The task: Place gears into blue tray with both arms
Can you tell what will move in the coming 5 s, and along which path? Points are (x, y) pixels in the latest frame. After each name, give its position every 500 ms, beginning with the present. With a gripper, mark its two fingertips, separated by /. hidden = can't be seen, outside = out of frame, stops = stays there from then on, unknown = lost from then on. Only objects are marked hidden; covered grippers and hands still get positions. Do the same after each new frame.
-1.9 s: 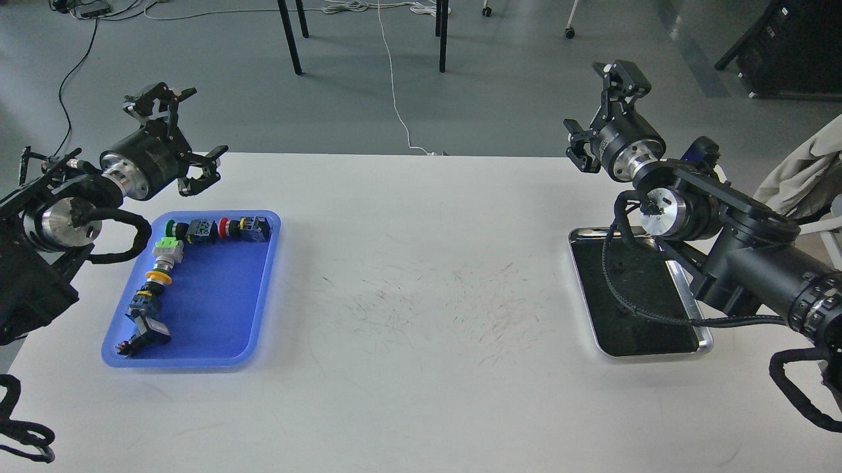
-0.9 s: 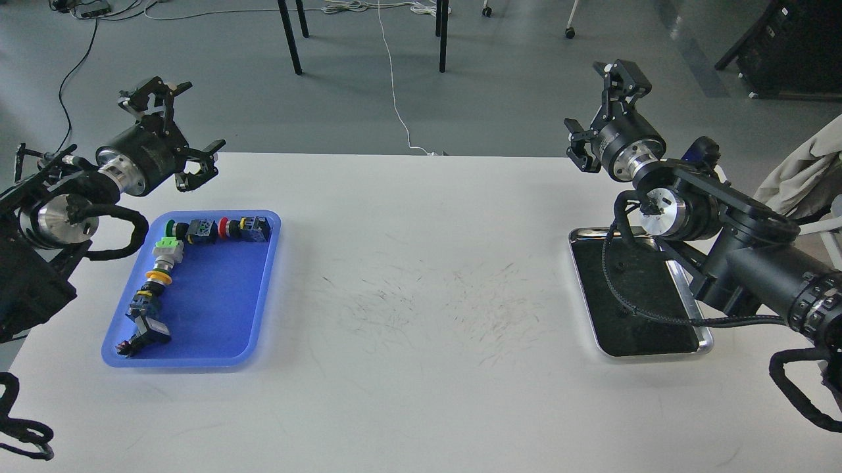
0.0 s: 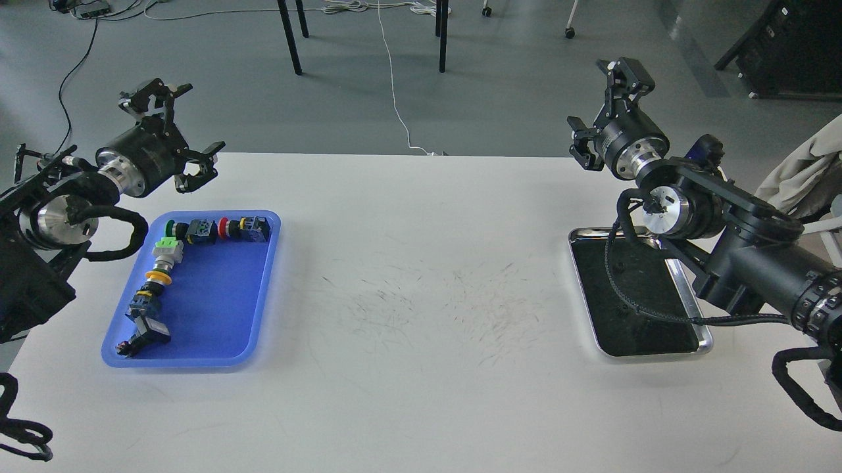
robot's right gripper: (599, 63)/(571, 114) (610, 69)/(591, 122) (618, 41)/(630, 91) (604, 106)/(643, 120) (606, 224)/(643, 197) (614, 282)/(639, 246) (625, 271)/(650, 241) (618, 274)/(637, 249) (613, 278)/(631, 256) (613, 276)/(624, 262) (620, 268)/(621, 266)

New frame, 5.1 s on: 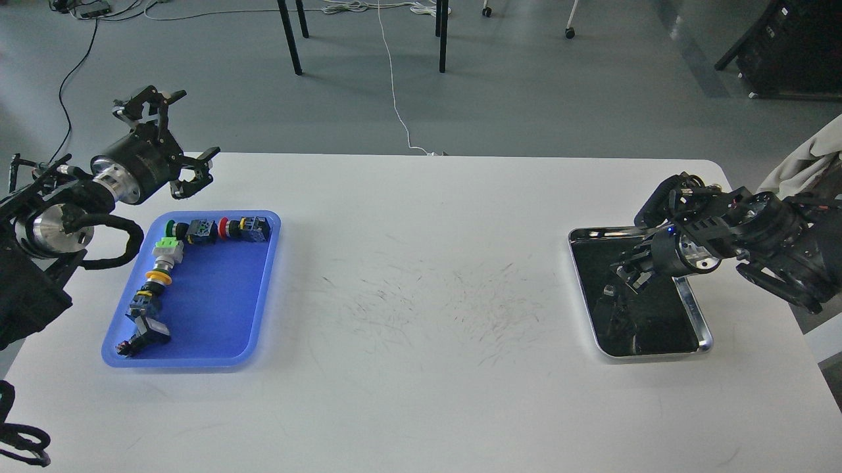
small black gear: (620, 265) (549, 239) (453, 203) (391, 230) (386, 267) (383, 302) (387, 310) (380, 320) stops
robot's left gripper: (179, 97)/(212, 148) (178, 99)/(211, 149) (159, 102)/(193, 153) (146, 99)/(180, 150) (125, 95)/(162, 147) (113, 92)/(151, 145) (109, 92)/(147, 144) (107, 97)/(145, 149) (107, 103)/(143, 155) (131, 109)/(164, 161) (206, 148)/(208, 202)
robot's right gripper: (621, 267)/(621, 267) (604, 236)/(604, 236) (467, 191)/(468, 190) (359, 241)/(359, 240) (381, 280)/(381, 280) (384, 301)/(384, 301) (386, 320)/(390, 302) (384, 324)/(394, 289) (359, 228)/(388, 198) (490, 80)/(526, 83) (607, 39)/(623, 78)

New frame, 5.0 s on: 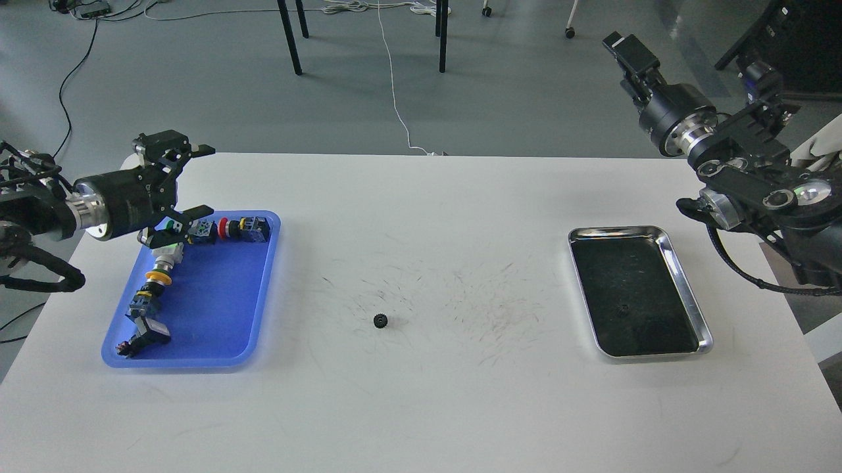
robot's left gripper: (207, 153)/(207, 208) (207, 182)/(192, 234) (268, 161)/(233, 192) (310, 232)/(271, 255) (332, 214)/(290, 228) (384, 234)/(341, 229) (419, 297)/(382, 266) (420, 321)/(392, 281) (410, 281)/(380, 249) (407, 292)/(382, 257) (390, 326)/(372, 285)
robot's right gripper: (609, 40)/(623, 79) (612, 72)/(622, 114) (608, 80)/(618, 121) (620, 78)/(625, 122) (621, 82)/(626, 125) (644, 69)/(643, 115) (657, 65)/(653, 112) (679, 65)/(673, 112) (679, 61)/(672, 108) stops

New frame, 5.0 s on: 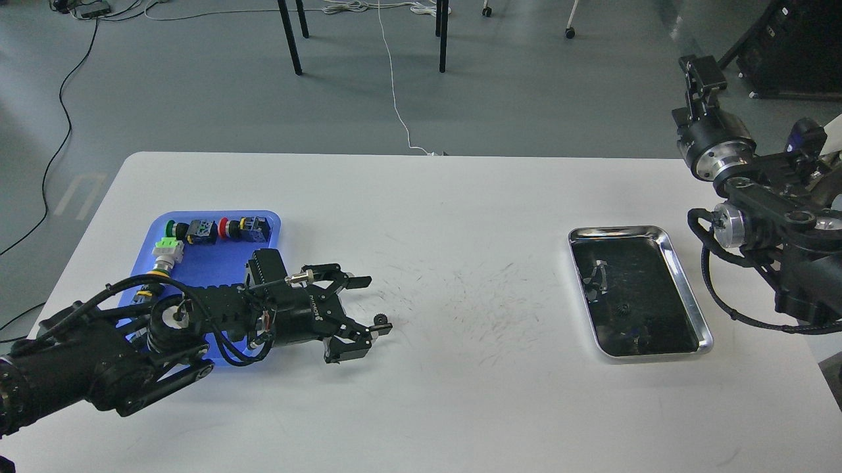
small black gear: (380, 321) (380, 321) (380, 321) (380, 321) (380, 321) (380, 321) (380, 321) (380, 321) (329, 276) (238, 240) (209, 256)
robot's left gripper: (391, 324)/(372, 284) (376, 329)/(360, 293) (379, 330)/(368, 304) (374, 332)/(365, 312) (374, 335)/(367, 316) (381, 336)/(374, 316) (382, 334)/(376, 321) (378, 329)/(375, 323) (350, 290)/(348, 285) (245, 245)/(243, 239) (210, 260)/(206, 255)

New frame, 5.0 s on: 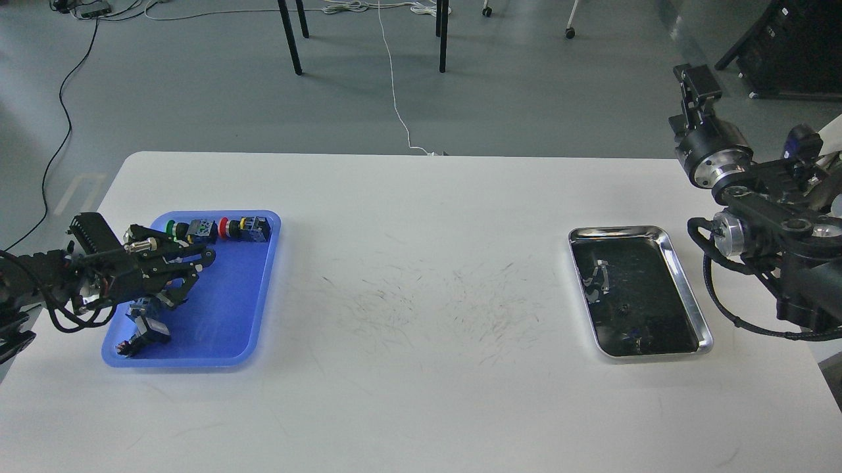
small black gear: (209, 256) (217, 263) (213, 268) (220, 273) stops
robot's left gripper: (209, 260)/(206, 255) (217, 267)/(213, 261) (216, 277)/(206, 262) (217, 272)/(198, 249) (201, 182)/(164, 161) (189, 119)/(150, 127) (186, 81)/(166, 114) (205, 80)/(192, 118) (199, 62)/(203, 108) (205, 69)/(219, 118) (197, 77)/(212, 125)
robot's right gripper: (679, 67)/(673, 114) (676, 66)/(670, 113) (676, 67)/(671, 113) (677, 63)/(671, 110) (687, 54)/(682, 101) (681, 64)/(687, 107) (629, 149)/(656, 167) (622, 202)/(655, 205) (618, 266)/(651, 238) (631, 309)/(656, 267) (662, 293)/(684, 254)

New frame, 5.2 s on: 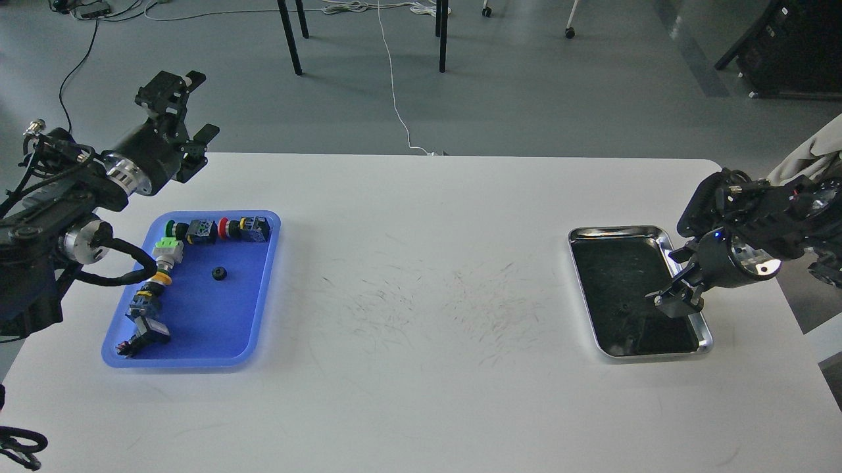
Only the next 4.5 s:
small black gear: (625, 309) (625, 309) (625, 309) (625, 309) (625, 309) (614, 292) (548, 235) (430, 205) (376, 244) (397, 260)
robot's left gripper: (194, 77)/(210, 126) (189, 77)/(205, 126) (187, 78)/(203, 127) (186, 79)/(202, 128) (186, 84)/(202, 133) (187, 85)/(202, 133) (160, 78)/(176, 127) (116, 64)/(137, 116) (77, 55)/(102, 109) (67, 51)/(93, 106)
robot's right gripper: (652, 301)/(673, 263) (624, 320)/(639, 287) (617, 319)/(627, 296) (620, 318)/(629, 298) (621, 319)/(628, 306) (623, 307)/(623, 306) (556, 217)/(556, 216) (431, 203)/(431, 202) (364, 253)/(365, 252) (398, 268)/(398, 267)

